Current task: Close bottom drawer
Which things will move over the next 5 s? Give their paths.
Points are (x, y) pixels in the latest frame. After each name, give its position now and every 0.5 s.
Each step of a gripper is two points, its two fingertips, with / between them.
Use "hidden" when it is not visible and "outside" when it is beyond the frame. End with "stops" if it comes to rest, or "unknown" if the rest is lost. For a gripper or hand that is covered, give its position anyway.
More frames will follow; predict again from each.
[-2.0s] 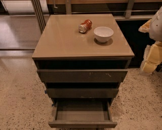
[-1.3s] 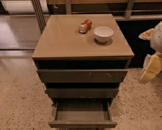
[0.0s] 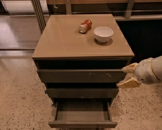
robot gripper with yellow fingers: (122, 70)/(117, 85) (120, 75)/(119, 79) (119, 76)/(119, 78) (119, 84)/(119, 86) (119, 90)/(119, 92) (119, 95)/(119, 97) (119, 100)/(118, 102) (118, 108)/(117, 109) (116, 113)/(115, 115) (115, 115)/(115, 117) (114, 117)/(114, 119)

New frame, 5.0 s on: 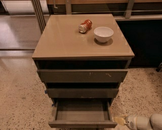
grey drawer: (83, 114) (83, 114) (83, 114) (83, 114) (83, 114) (83, 114) (83, 114) (83, 113) (83, 113) (83, 112) (83, 110)
robot gripper with yellow fingers: (114, 117)/(114, 119) (113, 119)/(113, 121) (113, 121)/(113, 123) (113, 122)/(113, 124) (113, 123)/(112, 124) (112, 123)/(112, 125) (112, 123)/(112, 125) (112, 124)/(111, 126) (112, 123)/(112, 125) (112, 122)/(112, 124) (112, 121)/(112, 122)

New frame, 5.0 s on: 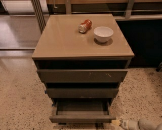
grey drawer: (83, 110) (83, 109) (83, 107) (82, 106) (82, 105) (82, 105) (82, 104) stops
robot gripper with yellow fingers: (112, 121)/(112, 122) (109, 118)/(109, 119) (107, 115)/(107, 117) (103, 113)/(102, 115) (101, 112)/(101, 114) (101, 110)/(101, 112) (102, 108)/(102, 110) (103, 107)/(103, 109) (104, 107)/(104, 108) stops

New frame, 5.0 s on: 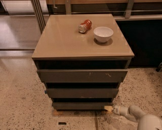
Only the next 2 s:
robot gripper with yellow fingers: (105, 107)/(104, 108) (108, 114)/(108, 116) (109, 117)/(109, 119) stops

